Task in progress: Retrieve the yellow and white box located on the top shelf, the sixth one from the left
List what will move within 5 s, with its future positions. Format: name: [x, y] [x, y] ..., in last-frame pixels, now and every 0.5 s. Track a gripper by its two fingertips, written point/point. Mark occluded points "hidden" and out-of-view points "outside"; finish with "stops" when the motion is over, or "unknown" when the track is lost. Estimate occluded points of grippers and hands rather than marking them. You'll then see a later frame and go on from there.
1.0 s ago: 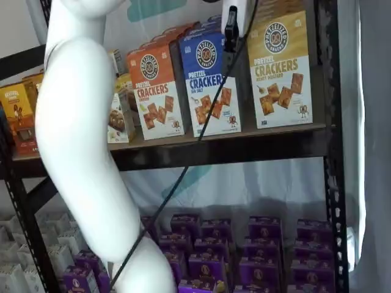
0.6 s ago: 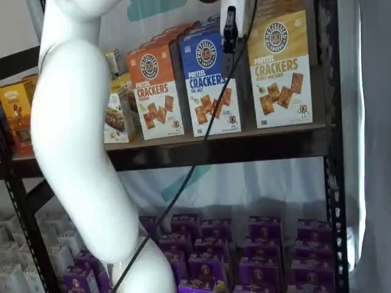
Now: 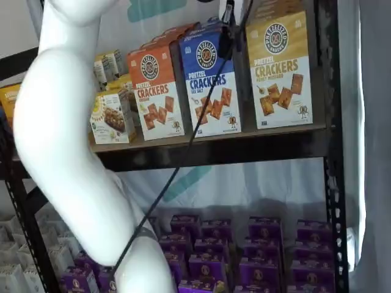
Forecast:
robot gripper with black fingers: [225, 58]/[232, 48] [237, 45]/[242, 38] [253, 39]/[257, 33] [256, 41]/[259, 34] [259, 43]/[262, 36] [262, 46]/[265, 39] [265, 48]/[267, 42] [265, 46]/[267, 43] [264, 48]/[266, 44] stops

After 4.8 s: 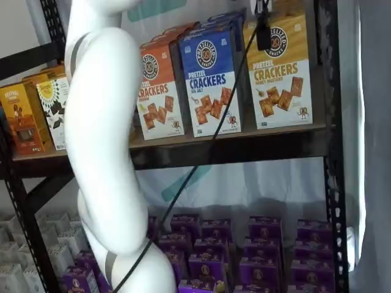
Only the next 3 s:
yellow and white pretzel cracker box: [279, 73] [279, 73] [276, 70] [273, 67] [263, 78] [252, 88] [237, 98]
robot gripper with black fingers: [264, 49]/[266, 46] [264, 49]/[266, 46] [261, 45]/[263, 42] [258, 42]/[260, 38] [247, 50]/[249, 47] [235, 60]/[238, 56] [219, 71]/[222, 67]

